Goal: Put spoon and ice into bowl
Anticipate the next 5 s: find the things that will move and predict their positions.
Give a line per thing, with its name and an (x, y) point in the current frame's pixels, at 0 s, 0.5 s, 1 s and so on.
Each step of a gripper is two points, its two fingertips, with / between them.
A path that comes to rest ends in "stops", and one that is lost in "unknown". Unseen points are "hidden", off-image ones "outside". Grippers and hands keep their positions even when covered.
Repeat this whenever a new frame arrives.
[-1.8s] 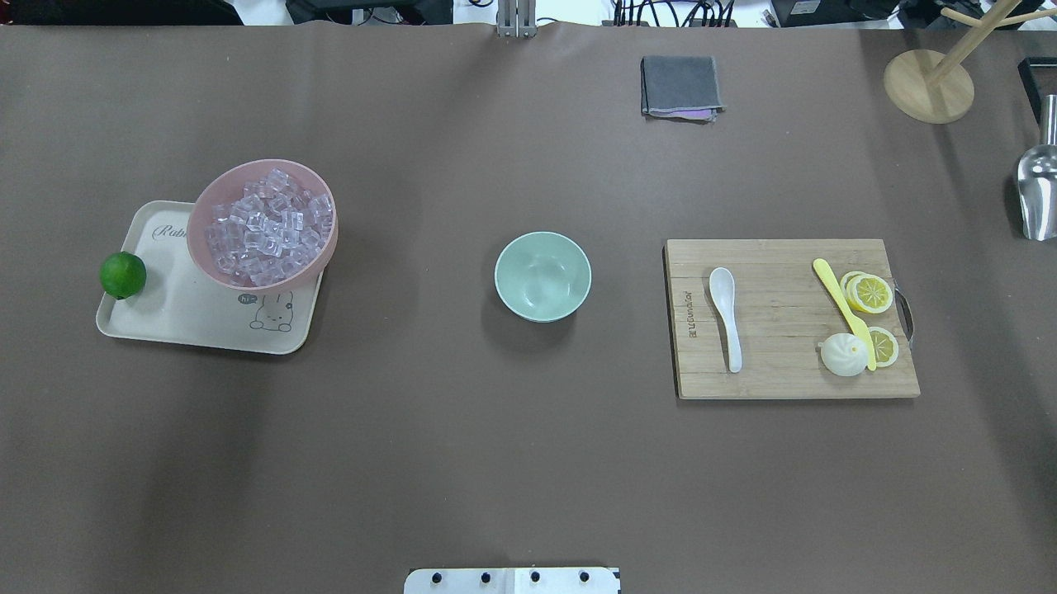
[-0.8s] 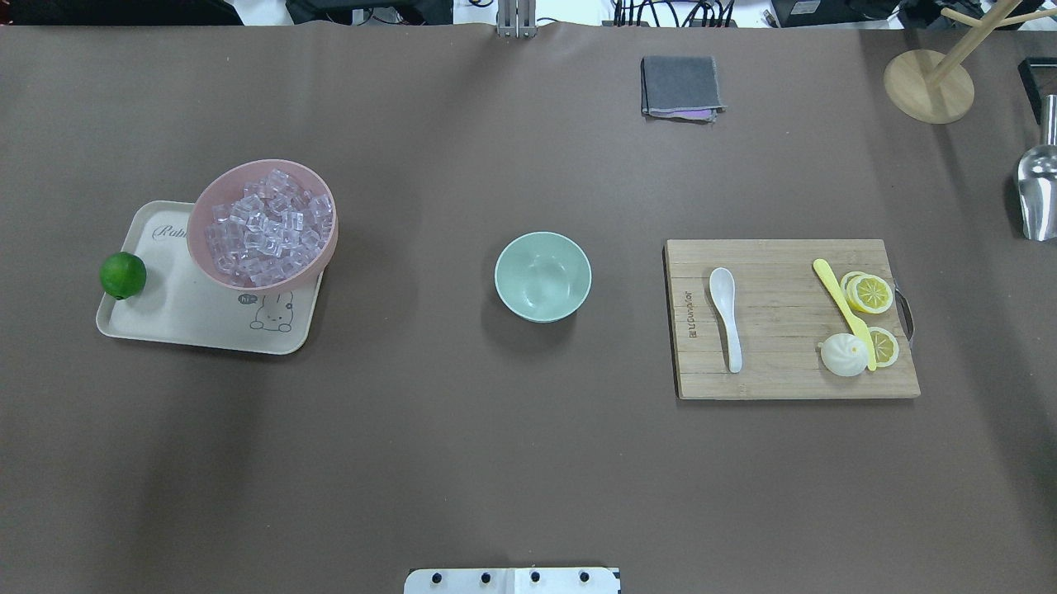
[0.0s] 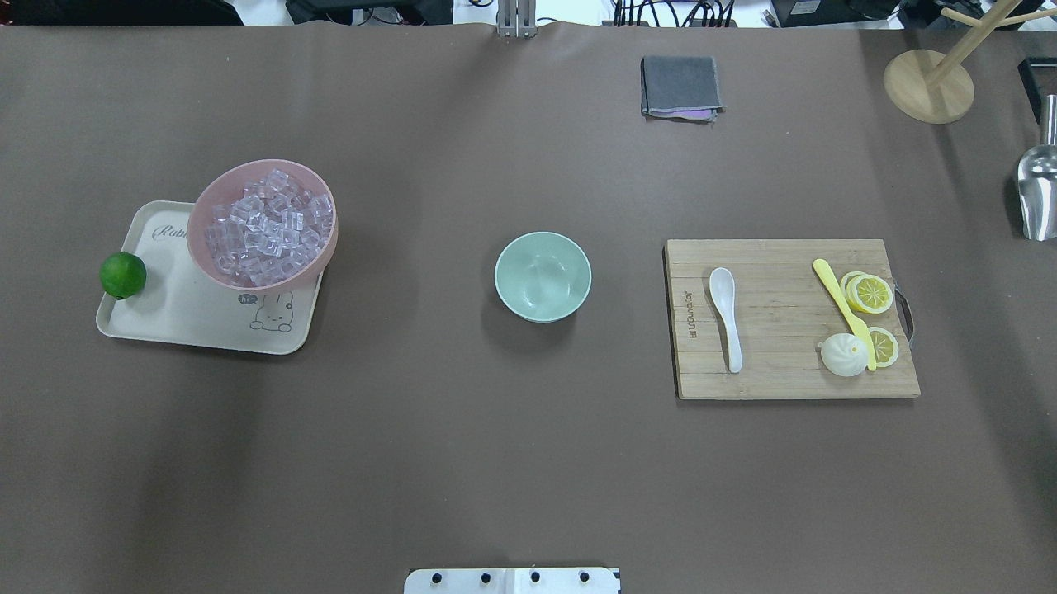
robot's left gripper: outside outside outside outside outside/(65, 104) (142, 163)/(211, 150) (204, 181)/(267, 170) (215, 191)/(276, 182) (216, 206)/(276, 199) (222, 213)/(263, 208) (227, 215)/(256, 211)
robot's right gripper: outside outside outside outside outside outside outside (1000, 215)/(1055, 207) (973, 217)/(1026, 207) (960, 217)/(1013, 206) (952, 215)/(1004, 203)

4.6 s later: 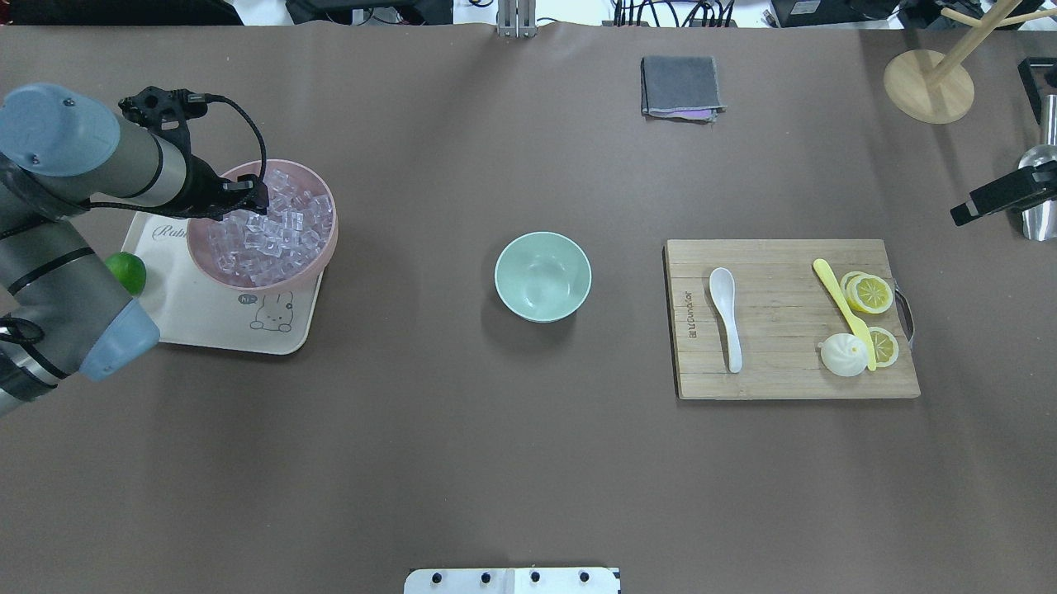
robot's left gripper: (222, 213)/(262, 208) (232, 215)/(252, 212) (250, 217)/(250, 217) (241, 199)/(242, 199) (242, 202)/(268, 198) (254, 220)/(313, 215) (276, 221)/(312, 218) (279, 219)/(312, 216) (283, 219)/(310, 216) (294, 217)/(309, 216) (284, 199)/(300, 197)

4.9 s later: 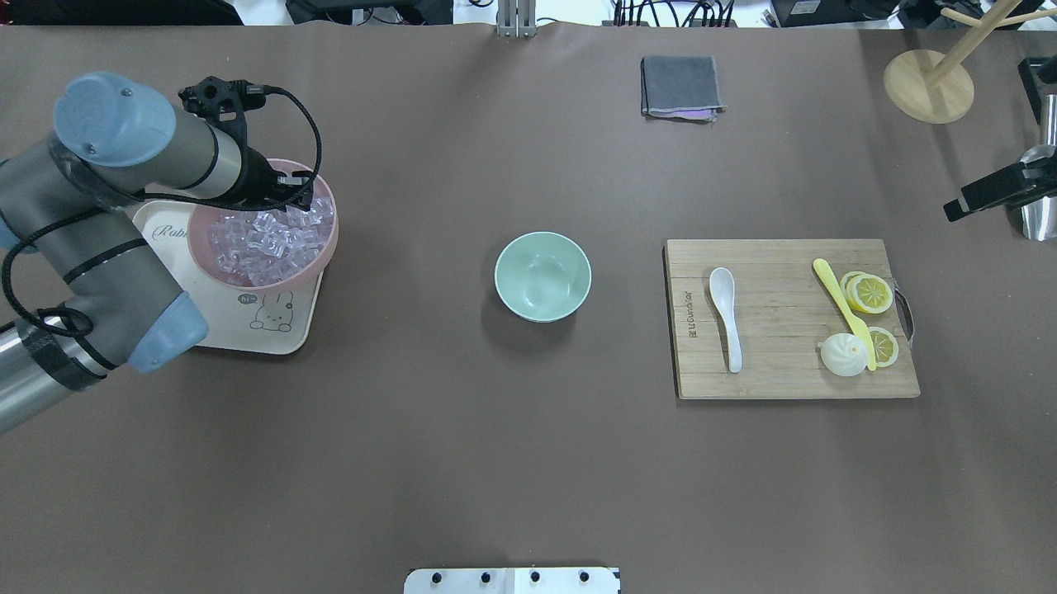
white ceramic spoon: (727, 315) (727, 315) (727, 315) (727, 315) (727, 315) (727, 315) (727, 315) (727, 315) (724, 311) (712, 296) (660, 263)
clear ice cube: (307, 201) (302, 172) (335, 156) (434, 184) (494, 215) hidden hidden hidden hidden hidden (538, 279)
robot's left gripper: (291, 208)/(307, 206) (259, 169)/(276, 167) (324, 150)/(340, 145) (422, 179)/(439, 173) (477, 219)/(493, 213) (513, 234)/(529, 228) (532, 239)/(548, 233) (544, 243)/(560, 238) (542, 251)/(561, 245) (506, 260)/(565, 245) (409, 209)/(479, 205)
robot's right gripper: (950, 213)/(1005, 202) (931, 215)/(987, 205) (823, 245)/(885, 244) (756, 296)/(815, 292) (726, 323)/(769, 317) (710, 326)/(749, 320) (713, 326)/(748, 321) (717, 328)/(747, 323) (724, 323)/(734, 322) (709, 304)/(719, 302) (659, 276)/(670, 275)

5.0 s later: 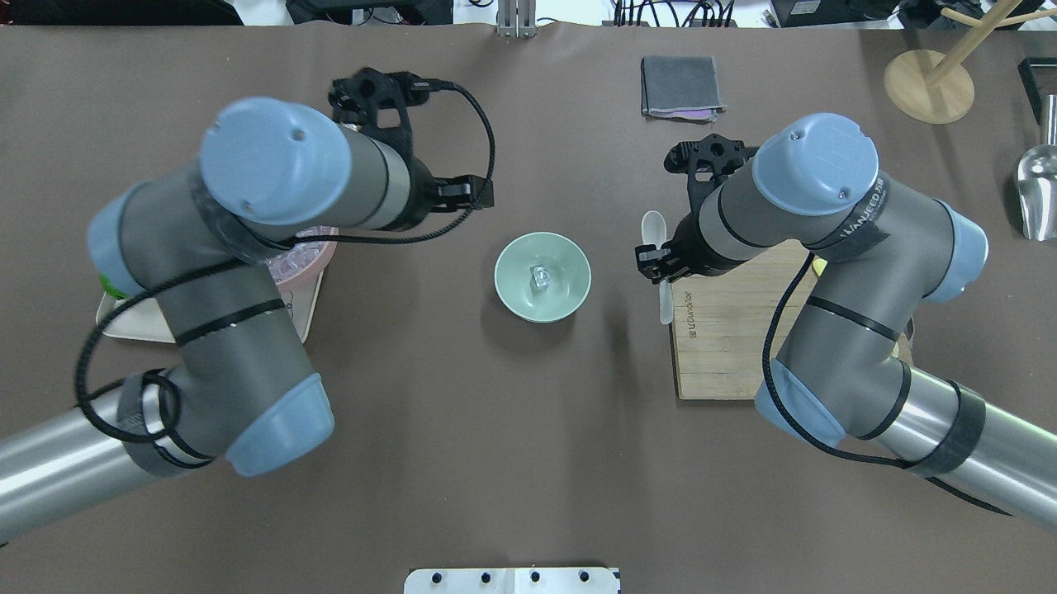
white ceramic spoon: (659, 262) (610, 252) (565, 275) (539, 300) stops
robot's left gripper: (405, 207)/(475, 203) (183, 111)/(258, 126) (57, 70)/(135, 94) (48, 84)/(125, 105) (45, 93)/(122, 113) outside/(60, 139) outside outside outside outside outside
robot's right gripper: (658, 275)/(669, 274) (599, 259)/(611, 258) (558, 285)/(570, 285) (538, 304)/(550, 302) (554, 257)/(607, 252) (714, 221)/(772, 201) (854, 199)/(908, 168) (975, 177)/(1035, 162) outside outside outside

